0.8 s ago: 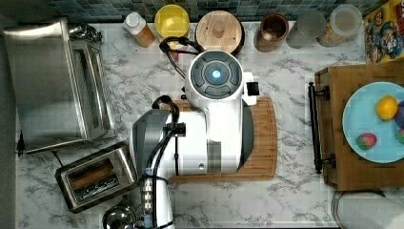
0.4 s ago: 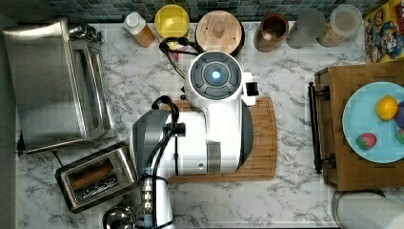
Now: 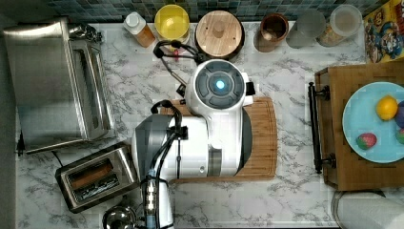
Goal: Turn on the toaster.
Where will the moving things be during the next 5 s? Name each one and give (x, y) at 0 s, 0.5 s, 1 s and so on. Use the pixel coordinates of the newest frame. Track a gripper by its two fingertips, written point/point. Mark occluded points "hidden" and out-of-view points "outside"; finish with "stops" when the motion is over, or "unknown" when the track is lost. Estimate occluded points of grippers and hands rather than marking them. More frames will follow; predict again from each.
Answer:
gripper: (200, 107)/(195, 104) (187, 128)/(181, 127) (156, 148)/(150, 149) (151, 157)/(145, 158) (149, 159)/(143, 160) (144, 157)/(138, 158) (145, 159)/(140, 161) (146, 158)/(140, 159) (149, 158)/(144, 158) (150, 154)/(145, 155) (150, 154)/(145, 155)

